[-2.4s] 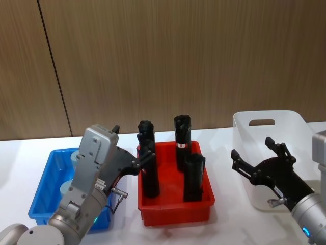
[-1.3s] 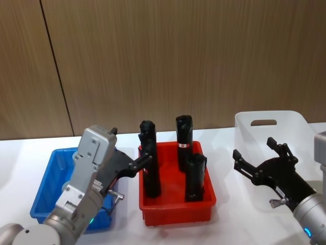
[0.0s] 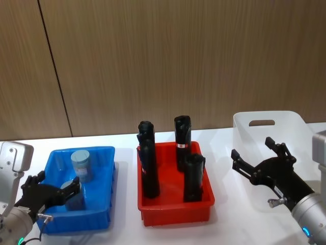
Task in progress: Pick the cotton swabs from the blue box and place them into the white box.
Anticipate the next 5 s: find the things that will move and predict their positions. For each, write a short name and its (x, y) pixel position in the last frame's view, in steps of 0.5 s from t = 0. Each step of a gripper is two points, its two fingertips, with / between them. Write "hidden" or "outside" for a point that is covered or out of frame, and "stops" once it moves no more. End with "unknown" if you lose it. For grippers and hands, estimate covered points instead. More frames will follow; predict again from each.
cotton swab jar with blue lid: (73, 195) (73, 195) (73, 195) (73, 195) (73, 195) (73, 190) (72, 181) (72, 172) (80, 168) (89, 167) (98, 177)
robot's left gripper: (45, 176)/(77, 182) (38, 187)/(70, 192) (47, 191)/(77, 194) (54, 193)/(83, 196) (55, 195)/(83, 198) (58, 194)/(78, 196) (58, 191)/(75, 194) (57, 173)/(75, 177) (63, 161)/(80, 168) (73, 160)/(88, 171) (84, 166)/(94, 179)

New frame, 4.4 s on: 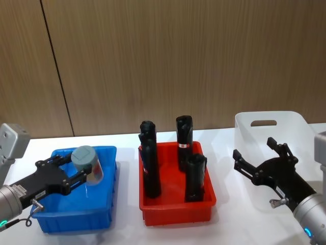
cotton swab jar with blue lid: (88, 165) (97, 175) (105, 185) (112, 194) (114, 194) stops
robot's left gripper: (71, 159)/(86, 170) (81, 164)/(93, 177) (92, 174)/(99, 190) (100, 181)/(104, 202) (103, 180)/(105, 201) stops
robot's right gripper: (234, 151)/(267, 139) (234, 151)/(267, 139) (234, 151)/(267, 139) (234, 151)/(267, 139) (234, 151)/(267, 139) (231, 152)/(262, 136) (220, 160)/(247, 139) (206, 179)/(227, 152) (183, 202)/(198, 170) (161, 210)/(175, 177) (147, 210)/(162, 178)

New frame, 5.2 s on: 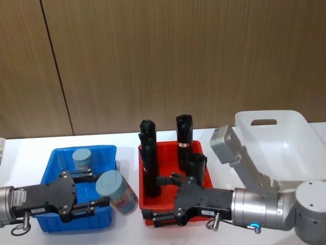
cotton swab jar with blue lid: (115, 192) (115, 192) (115, 192) (115, 192) (115, 192) (126, 184) (145, 171) (163, 159) (204, 128) (238, 113) (265, 110)
robot's left gripper: (104, 179)/(106, 200) (104, 179)/(106, 200) (104, 179)/(106, 200) (104, 179)/(106, 200) (104, 179)/(106, 200) (103, 176)/(107, 204) (102, 173)/(106, 208) stops
robot's right gripper: (142, 211)/(156, 179) (128, 215)/(143, 182) (116, 217)/(131, 184) (111, 213)/(126, 180) (110, 208)/(123, 181) (112, 205)/(123, 182) (121, 198)/(132, 178) (152, 176)/(163, 158) (198, 137)/(211, 123) (239, 115)/(254, 104) (259, 119)/(274, 109)

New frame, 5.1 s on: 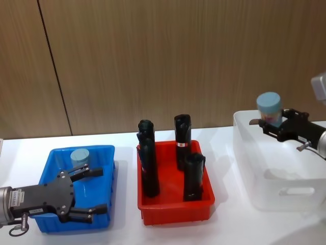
cotton swab jar with blue lid: (270, 110) (275, 128) (283, 165) (292, 170) stops
robot's left gripper: (102, 173)/(106, 208) (102, 173)/(106, 208) (102, 173)/(106, 208) (104, 172)/(109, 206) (114, 165)/(125, 196) (123, 159)/(139, 187) (127, 154)/(147, 179) (129, 147)/(153, 170) (127, 142)/(155, 162) (123, 135)/(154, 153) (118, 131)/(151, 146)
robot's right gripper: (261, 121)/(277, 111) (263, 130)/(282, 117) (262, 132)/(284, 117) (260, 133)/(283, 118) (250, 139)/(274, 123) (241, 144)/(268, 129) (235, 148)/(265, 134) (234, 150)/(267, 138) stops

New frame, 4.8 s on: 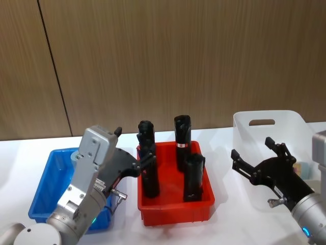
black trash bag roll: (194, 181) (194, 181) (194, 181) (194, 181) (194, 181) (194, 181) (194, 181) (193, 180) (193, 179) (194, 176) (201, 160)
robot's right gripper: (234, 151)/(267, 139) (234, 151)/(267, 139) (233, 151)/(266, 139) (225, 158)/(255, 144) (211, 166)/(237, 151) (198, 170)/(221, 155) (186, 174)/(208, 159) (178, 174)/(200, 160) (178, 170)/(197, 158) (183, 163)/(194, 156) (190, 145)/(200, 138)

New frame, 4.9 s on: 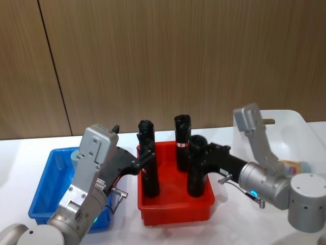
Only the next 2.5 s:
black trash bag roll: (197, 166) (215, 136) (242, 114) (266, 112) (270, 133) (273, 150)
robot's right gripper: (187, 150)/(198, 144) (209, 118)/(219, 113) (236, 97)/(247, 92) (258, 95)/(270, 91) (268, 104)/(282, 100) (263, 110)/(289, 102)

